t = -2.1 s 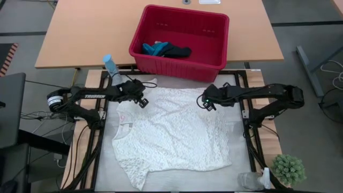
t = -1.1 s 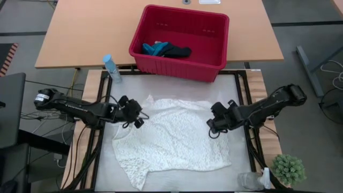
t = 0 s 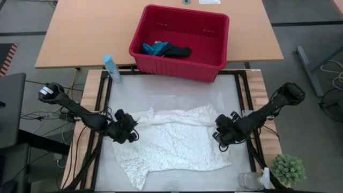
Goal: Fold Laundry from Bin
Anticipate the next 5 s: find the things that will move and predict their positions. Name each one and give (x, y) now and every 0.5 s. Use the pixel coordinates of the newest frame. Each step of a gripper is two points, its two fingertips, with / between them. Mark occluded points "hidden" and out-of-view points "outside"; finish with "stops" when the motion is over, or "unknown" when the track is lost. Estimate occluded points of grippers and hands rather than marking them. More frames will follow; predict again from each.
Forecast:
robot's left gripper: (138, 123)/(138, 124) (144, 120)/(146, 126) (146, 116)/(148, 124) (146, 116)/(148, 123) (145, 116)/(147, 123) (148, 114)/(149, 121) (143, 115)/(145, 121) (144, 119)/(146, 124) (147, 129)/(147, 129) (143, 142)/(143, 142) (141, 147)/(140, 151)
robot's right gripper: (217, 125)/(220, 122) (211, 122)/(214, 115) (209, 119)/(211, 113) (210, 122)/(210, 122) (213, 134)/(213, 131) (213, 135)/(213, 132) (213, 135)/(213, 132) (213, 135)/(213, 132) (211, 132)/(211, 129) (210, 132)/(210, 129) (202, 131)/(202, 126)

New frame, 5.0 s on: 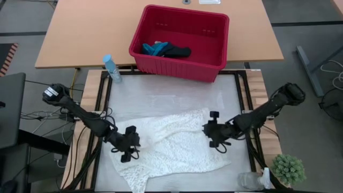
robot's left gripper: (141, 147)/(140, 151) (143, 144)/(143, 152) (143, 137)/(144, 146) (139, 134)/(140, 142) (136, 133)/(138, 141) (137, 132)/(139, 140) (137, 133)/(139, 140) (137, 133)/(139, 141) (137, 130)/(139, 137) (134, 128)/(136, 132) (135, 129)/(136, 132)
robot's right gripper: (202, 131)/(202, 126) (203, 130)/(204, 123) (207, 128)/(207, 126) (210, 136)/(210, 135) (212, 120)/(213, 118) (206, 115)/(210, 111) (207, 114)/(213, 110) (210, 115)/(212, 114) (215, 116)/(217, 115) (224, 116)/(225, 115) (214, 117)/(216, 115)

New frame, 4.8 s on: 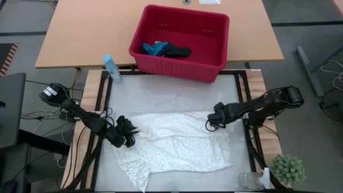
robot's right gripper: (223, 116)/(225, 115) (213, 115)/(217, 111) (210, 115)/(214, 112) (213, 116)/(214, 115) (221, 115)/(221, 115) (223, 117)/(223, 117) (226, 121)/(228, 120) (232, 125)/(236, 122) (231, 124)/(236, 122) (230, 123)/(234, 121) (224, 117)/(229, 114)

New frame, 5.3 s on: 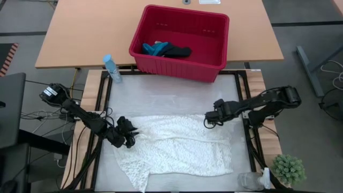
robot's left gripper: (135, 130)/(136, 133) (135, 130)/(136, 133) (135, 130)/(136, 133) (135, 130)/(136, 133) (135, 130)/(136, 133) (135, 130)/(136, 134) (135, 130)/(136, 134) (135, 131)/(136, 134) (137, 136)/(138, 139) (137, 131)/(138, 136) (126, 125)/(128, 129)
robot's right gripper: (221, 114)/(226, 112) (221, 118)/(225, 115) (226, 117)/(227, 117) (232, 118)/(234, 117) (217, 127)/(220, 123) (221, 144)/(222, 140) (223, 140)/(224, 137) (228, 133)/(229, 130) (230, 134)/(232, 130) (206, 133)/(208, 128) (194, 125)/(197, 120)

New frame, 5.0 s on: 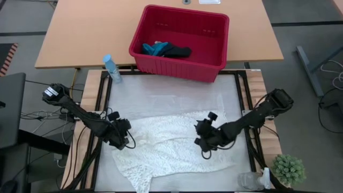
robot's left gripper: (126, 125)/(128, 129) (123, 121)/(123, 121) (128, 116)/(128, 116) (137, 121)/(138, 126) (141, 133)/(142, 141) (140, 136)/(140, 140) (141, 136)/(141, 136) (140, 137)/(140, 141) (133, 135)/(134, 141) (131, 134)/(132, 140) (133, 137)/(133, 139)

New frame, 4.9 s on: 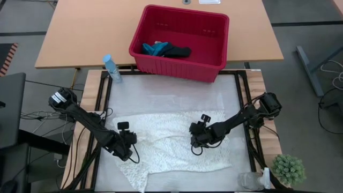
robot's left gripper: (133, 136)/(133, 140) (133, 137)/(133, 137) (134, 131)/(134, 131) (132, 122)/(132, 122) (133, 124)/(133, 124) (130, 125)/(130, 125) stops
robot's right gripper: (192, 130)/(194, 126) (192, 130)/(194, 126) (192, 130)/(194, 126) (192, 131)/(194, 126) (179, 132)/(181, 128) (196, 123)/(199, 119) (205, 118)/(208, 114) (213, 129)/(216, 125) (219, 122)/(221, 120) (212, 137)/(213, 134) (212, 139)/(213, 132)

